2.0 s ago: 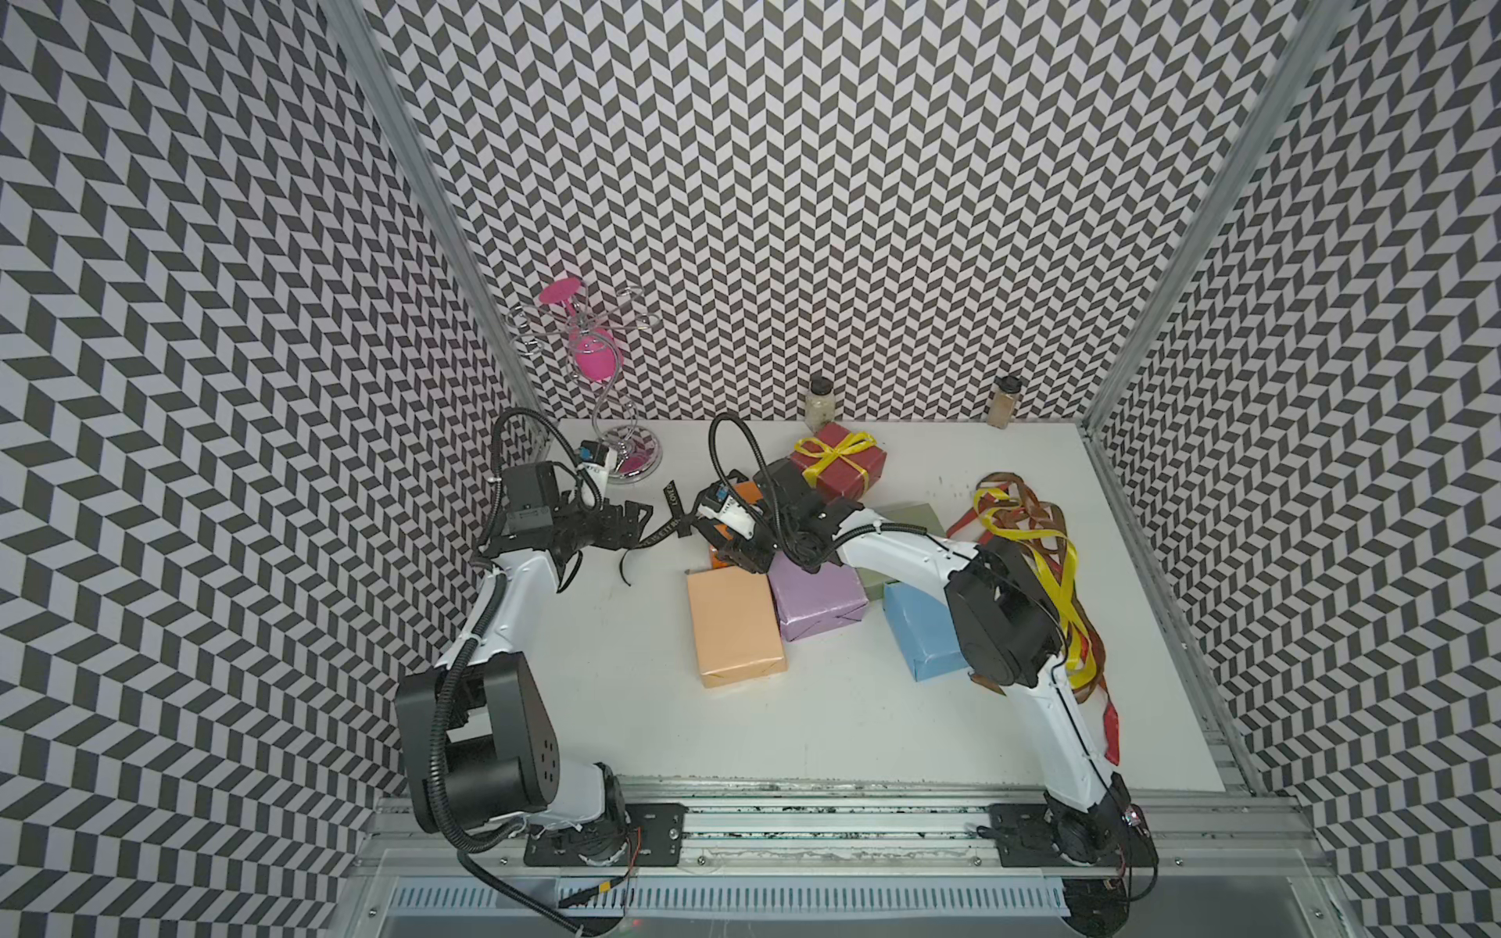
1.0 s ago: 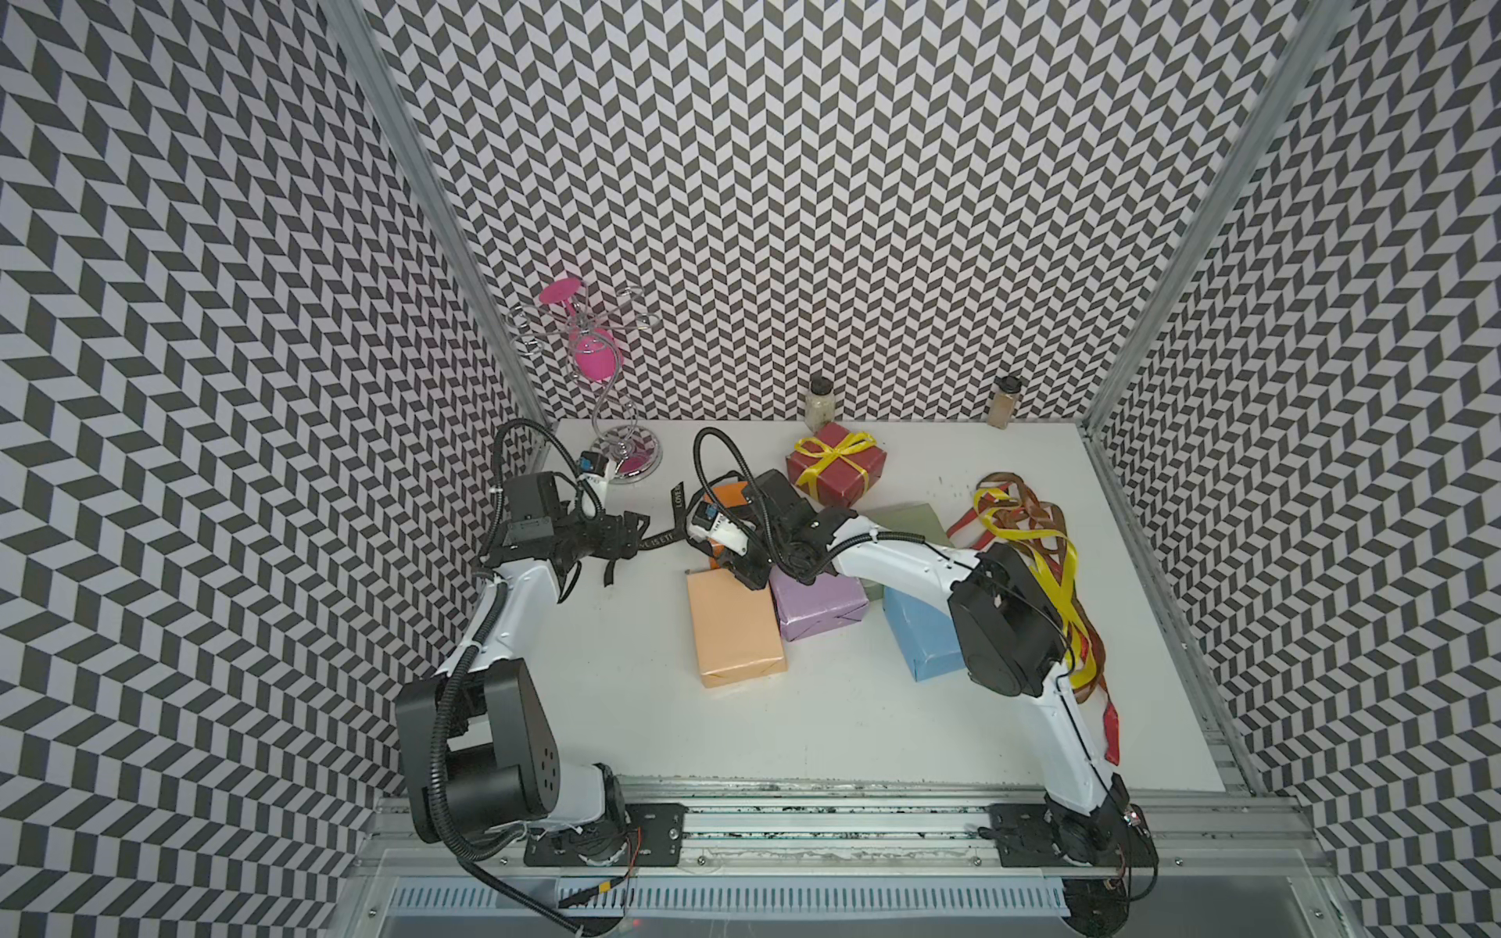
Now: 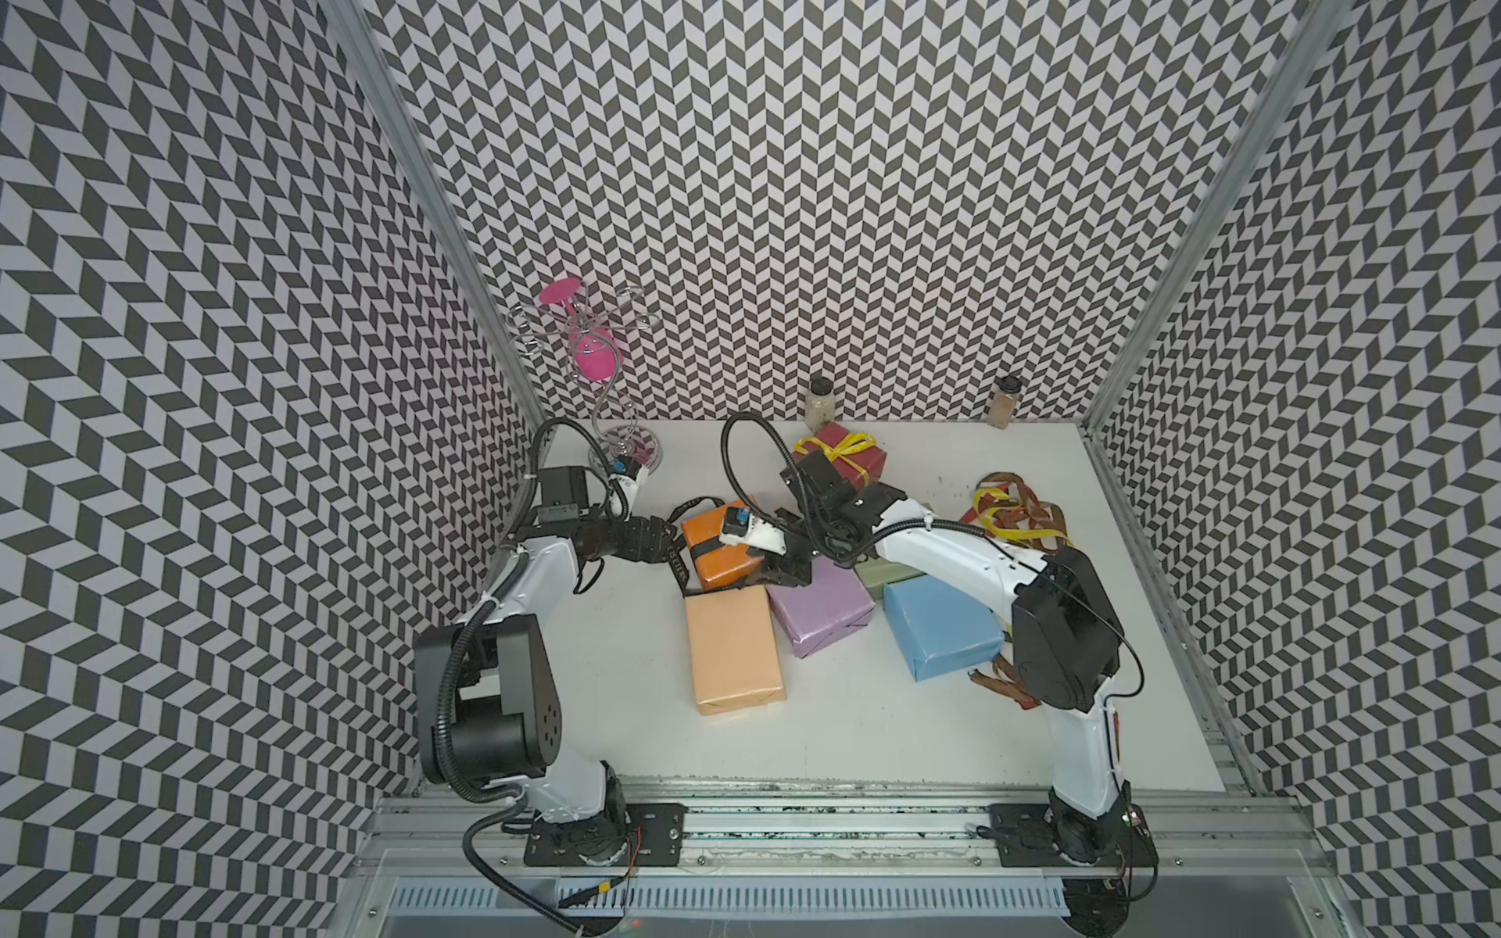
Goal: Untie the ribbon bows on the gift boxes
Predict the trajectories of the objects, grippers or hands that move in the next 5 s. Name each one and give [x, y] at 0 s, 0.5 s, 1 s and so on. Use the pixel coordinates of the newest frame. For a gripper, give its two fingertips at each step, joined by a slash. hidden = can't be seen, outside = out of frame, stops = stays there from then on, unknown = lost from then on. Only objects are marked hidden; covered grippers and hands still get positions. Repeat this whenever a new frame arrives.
black ribbon: [690, 553] [705, 548] [711, 546] [711, 546] [712, 546] [713, 546] [715, 546] [714, 546] [709, 545] [699, 537] [725, 516]
orange gift box: [725, 546] [731, 546] [735, 546] [736, 546] [736, 546] [736, 546] [742, 549] [746, 551] [749, 550] [753, 544] [758, 535]
robot's left gripper: [638, 521]/[675, 531] [668, 515]/[700, 524] [679, 517]/[708, 525] [683, 518]/[712, 526] [683, 518]/[713, 528] [687, 517]/[717, 529] [697, 527]/[723, 542] [701, 532]/[725, 548] [694, 525]/[723, 537] stops
robot's right gripper: [750, 579]/[751, 554] [741, 535]/[744, 508] [739, 547]/[738, 520] [727, 550]/[726, 533] [728, 537]/[728, 536] [738, 538]/[740, 513] [737, 545]/[737, 521] [735, 543]/[735, 535] [736, 540]/[736, 538] [741, 506]/[741, 504] [745, 458]/[745, 455]

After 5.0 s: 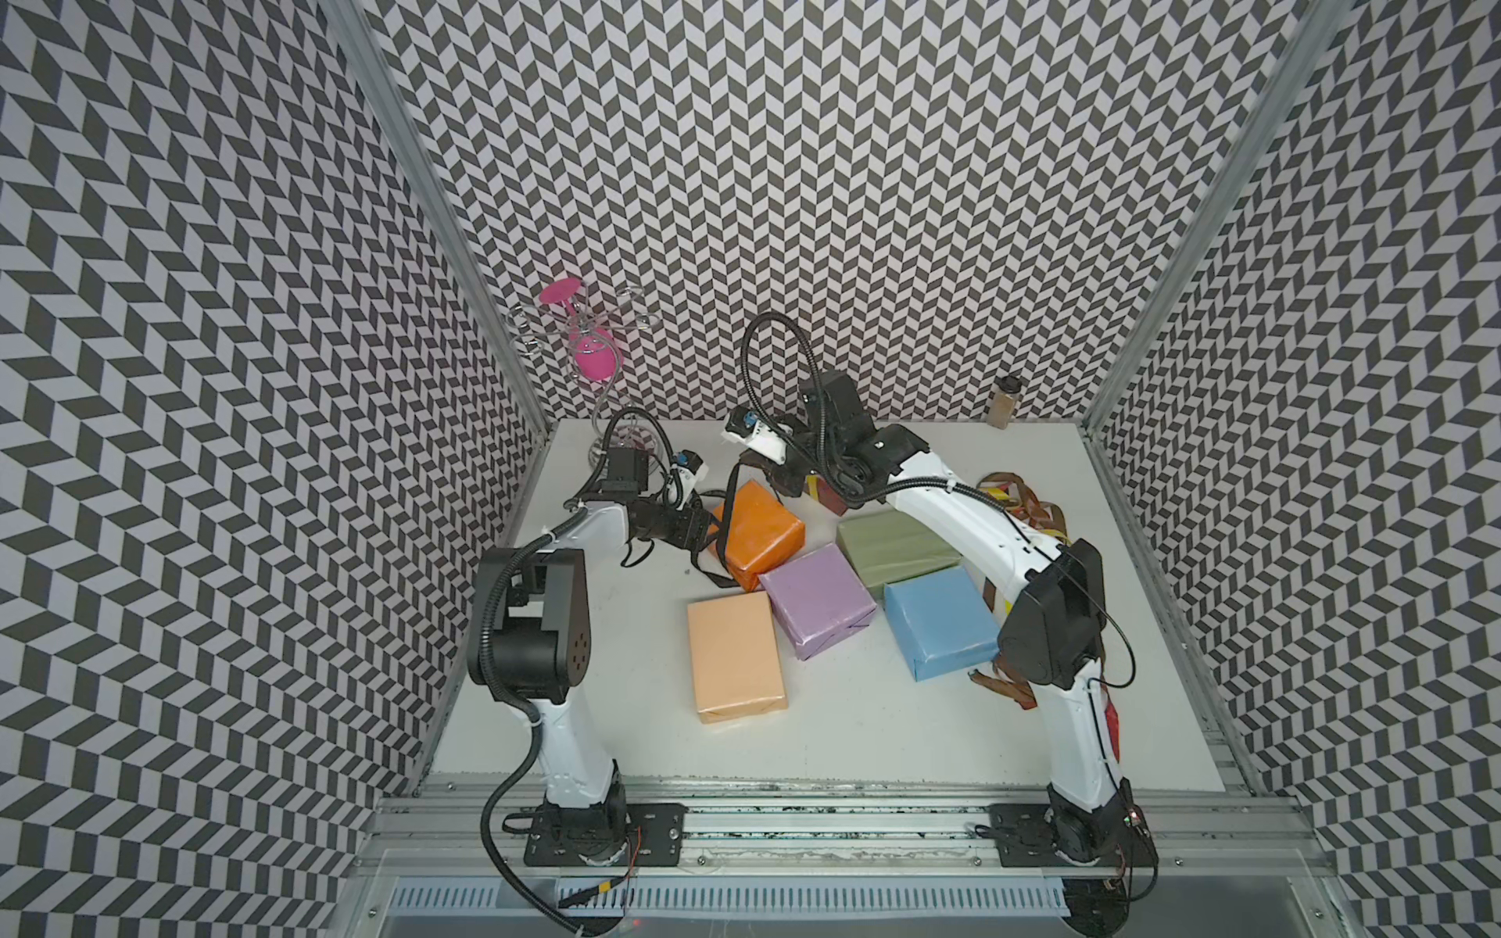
black ribbon: [725, 516] [736, 471] [766, 427] [786, 421] [814, 441] [846, 437] [915, 399] [1202, 307] [1213, 526] [1075, 573] [1030, 579]
orange gift box: [758, 535] [765, 535] [777, 519] [782, 521] [786, 523] stops
robot's left gripper: [695, 518]/[725, 530] [703, 518]/[732, 532] [704, 524]/[734, 538] [715, 511]/[744, 526] [742, 485]/[770, 504] [772, 498]/[793, 517] [768, 496]/[791, 515] [768, 496]/[791, 515] [766, 496]/[790, 515] [757, 483]/[783, 503] [755, 468]/[782, 489]
robot's right gripper: [745, 458]/[745, 455] [752, 397]/[753, 395] [798, 312]/[799, 309] [815, 301]/[816, 298] [846, 318]/[848, 315] [859, 319]/[861, 316] [1004, 198]/[1007, 195] [1436, 50]/[1446, 48] [1408, 140]/[1417, 138] [1102, 329]/[1105, 328] [1024, 414]/[1026, 413]

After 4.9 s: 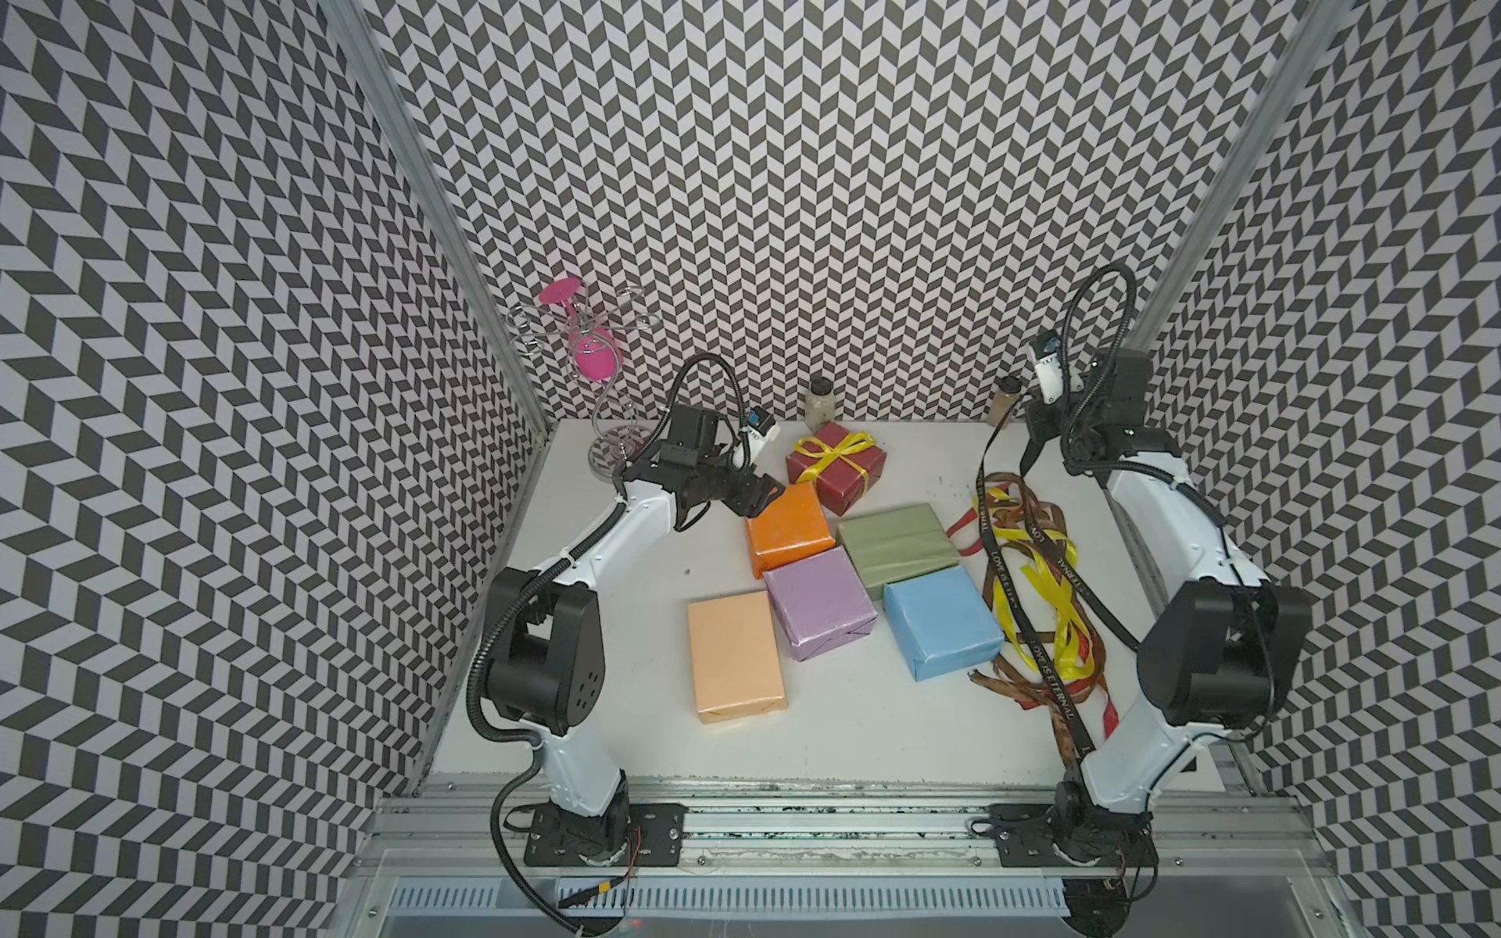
black ribbon: [1030, 575] [1033, 597] [1037, 619] stops
robot's left gripper: [755, 468]/[782, 489] [755, 461]/[783, 479] [765, 452]/[791, 468] [776, 430]/[802, 443] [786, 437]/[810, 445] [796, 449]/[816, 455] [802, 457]/[820, 462] [802, 458]/[820, 463] [799, 460]/[816, 465] [777, 444]/[789, 447] [798, 450]/[814, 455]
robot's right gripper: [1034, 391]/[1036, 390] [988, 459]/[1021, 438] [884, 447]/[902, 428] [869, 449]/[889, 433] [858, 453]/[876, 439] [860, 485]/[872, 473] [874, 467]/[886, 453] [869, 477]/[881, 460] [863, 490]/[871, 479] [863, 490]/[872, 477] [864, 478]/[874, 465]

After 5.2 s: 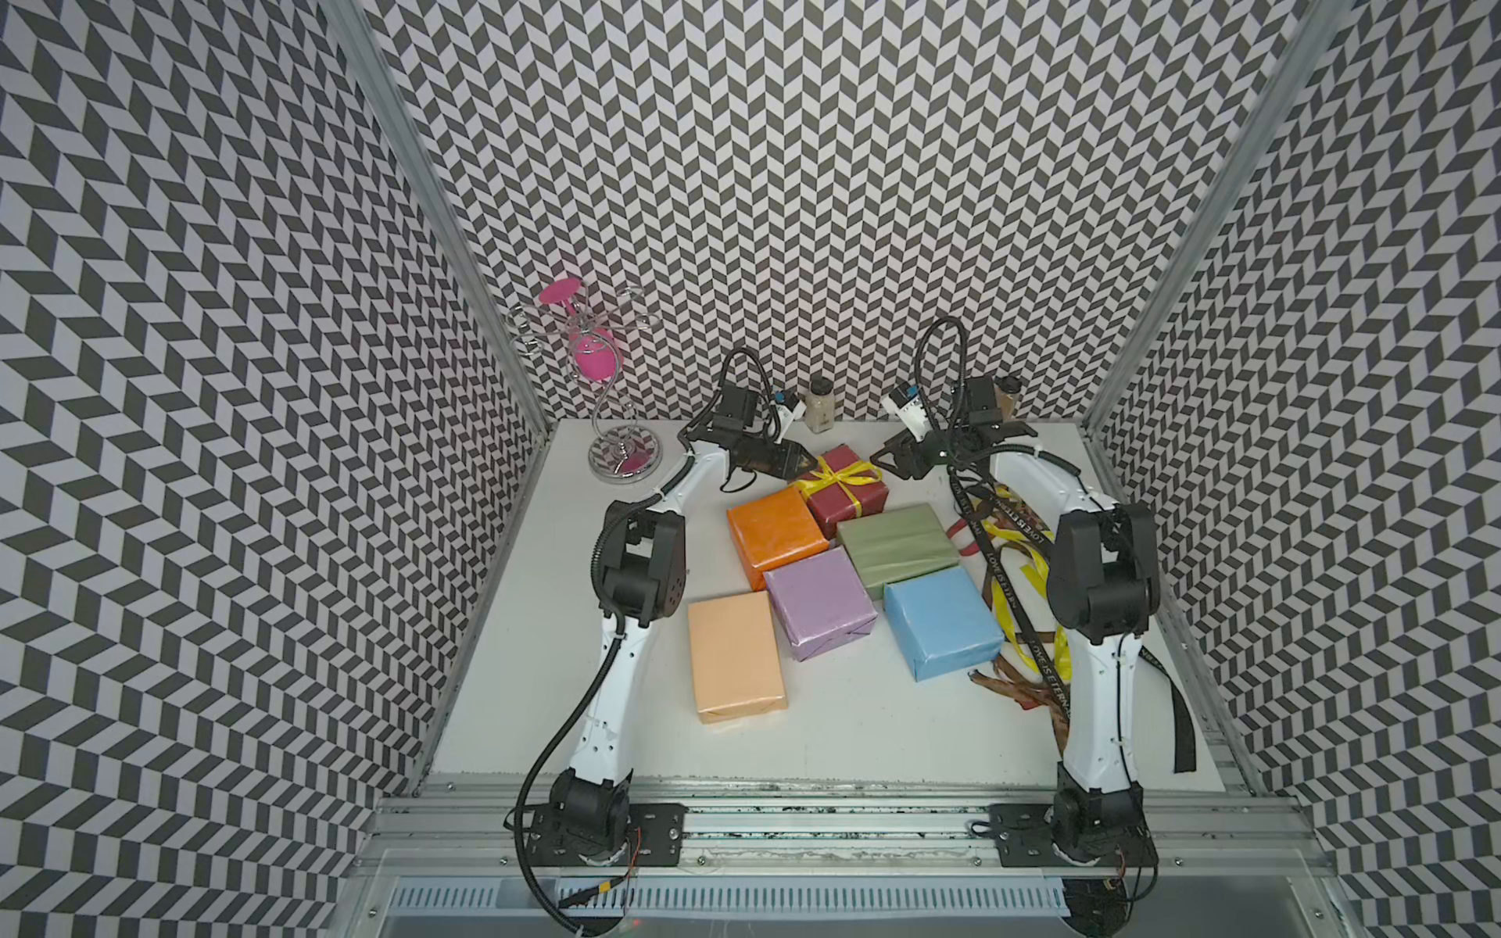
robot's right gripper: [873, 458]/[887, 445] [869, 475]/[880, 466] [874, 482]/[875, 481] [862, 482]/[863, 481] [839, 476]/[839, 475] [831, 509]/[834, 500] [849, 517]/[853, 494] [884, 538]/[889, 516] [867, 466]/[878, 439] [857, 477]/[865, 452] [849, 490]/[854, 466]

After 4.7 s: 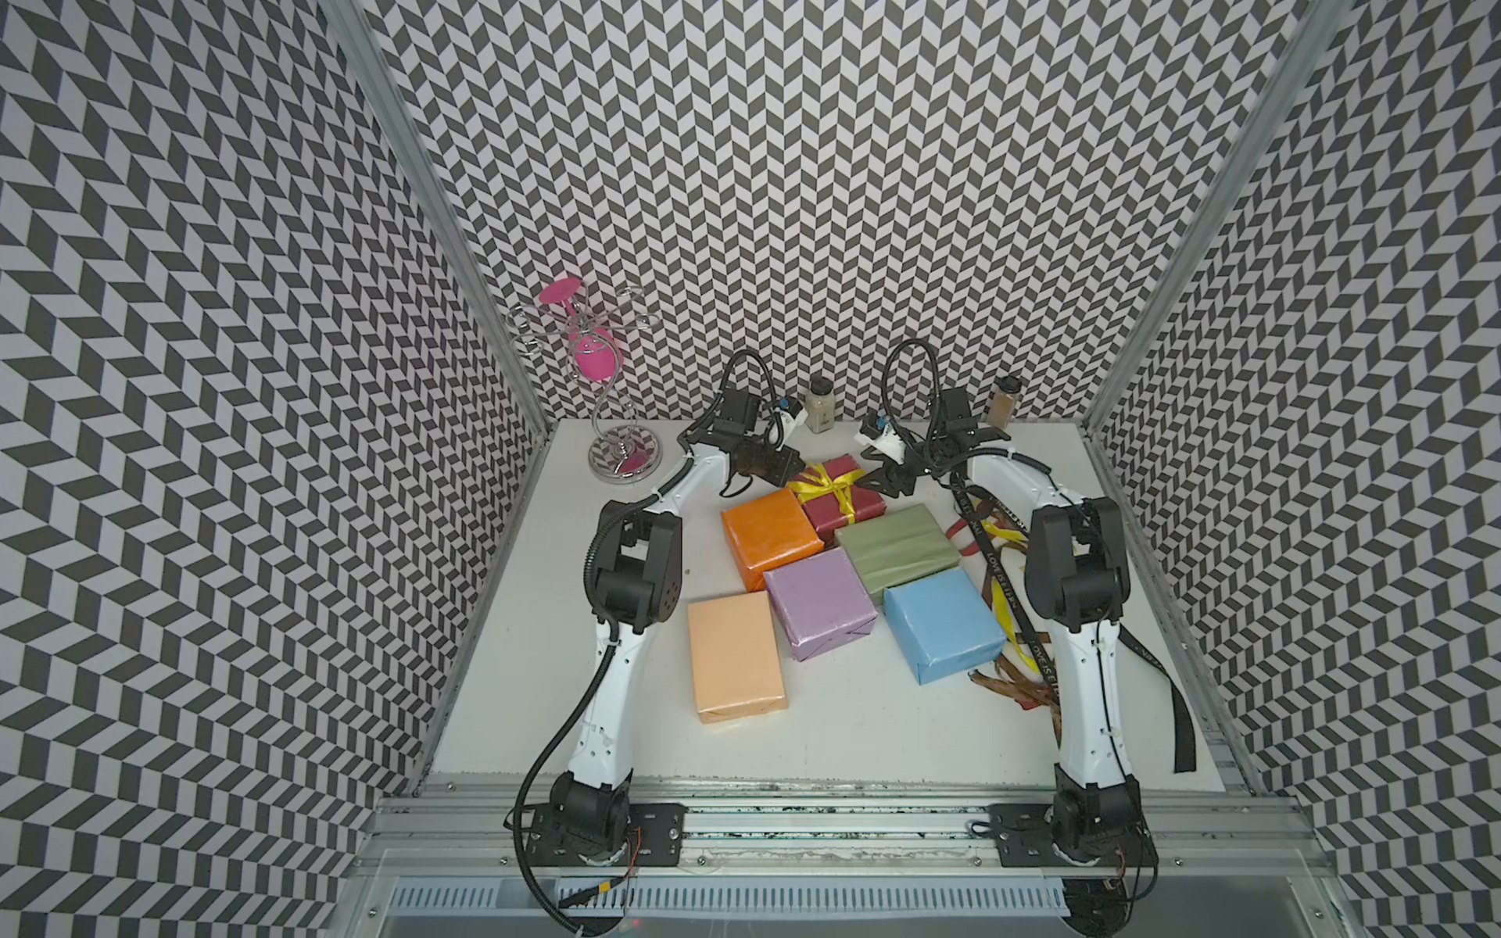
dark red gift box: [837, 497] [837, 497] [837, 497] [839, 497] [840, 496] [840, 495] [843, 495] [856, 493] [863, 491] stops
robot's left gripper: [803, 465]/[805, 466] [803, 465]/[805, 466] [803, 465]/[806, 466] [801, 467]/[808, 470] [803, 455]/[809, 460] [781, 460]/[795, 468] [792, 477]/[804, 488] [807, 473]/[817, 482] [820, 487]/[836, 504] [831, 483]/[847, 499] [836, 483]/[852, 499]

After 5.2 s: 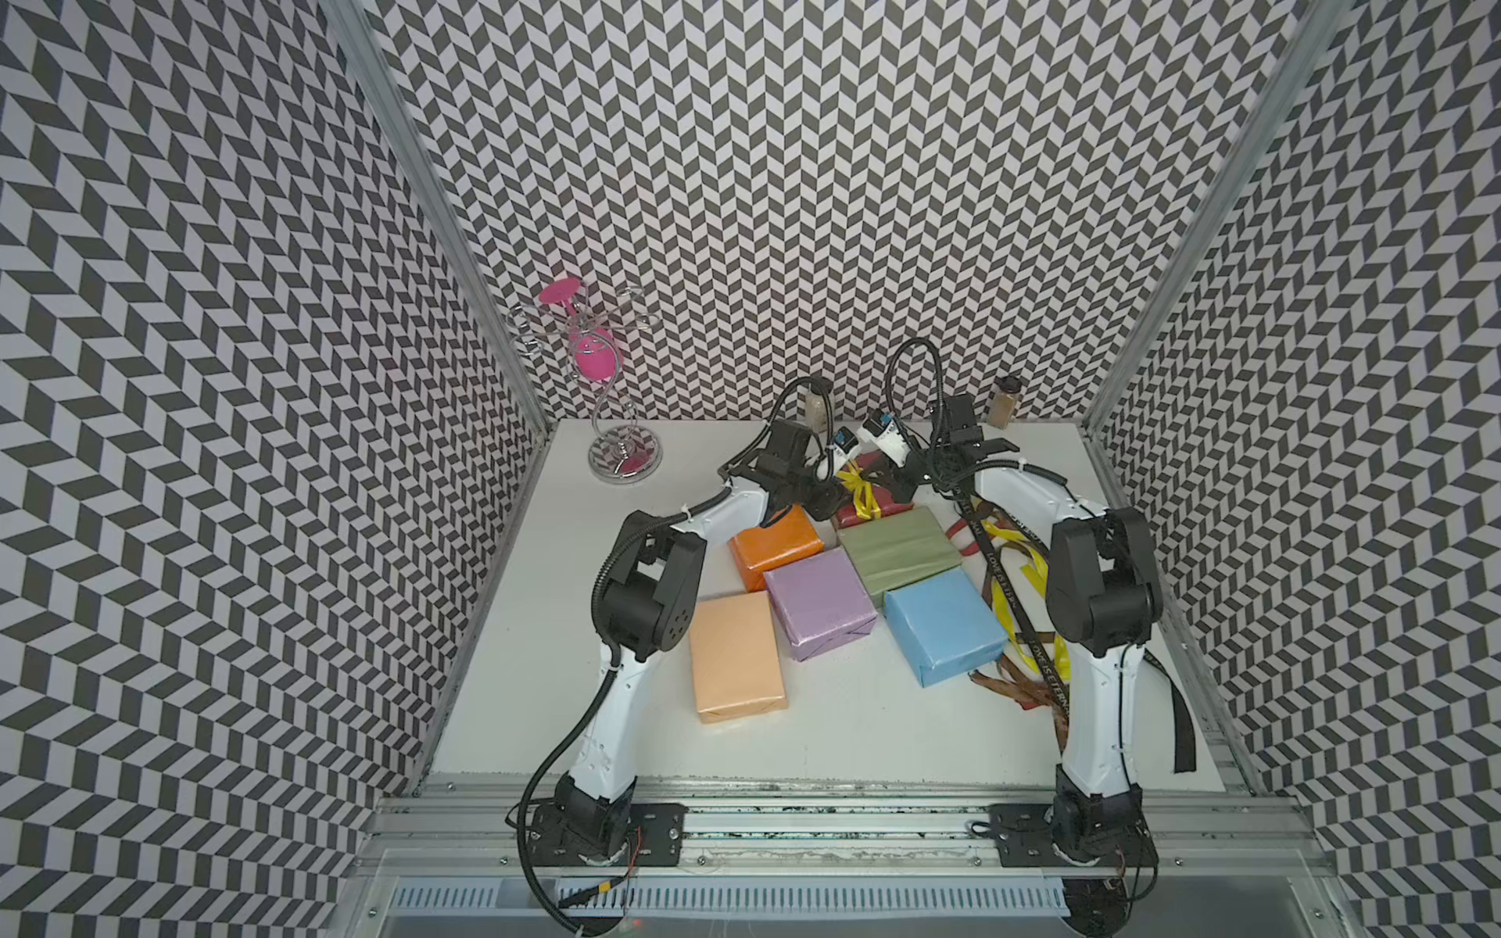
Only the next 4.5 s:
yellow ribbon: [863, 488] [873, 481] [873, 471] [880, 452] [881, 466] [879, 481] stops
robot's right gripper: [861, 474]/[862, 473] [880, 445]/[881, 443] [905, 403]/[906, 402] [924, 375]/[925, 374] [925, 384]/[949, 372] [880, 454]/[904, 438] [869, 485]/[889, 472] [861, 495]/[876, 486] stops

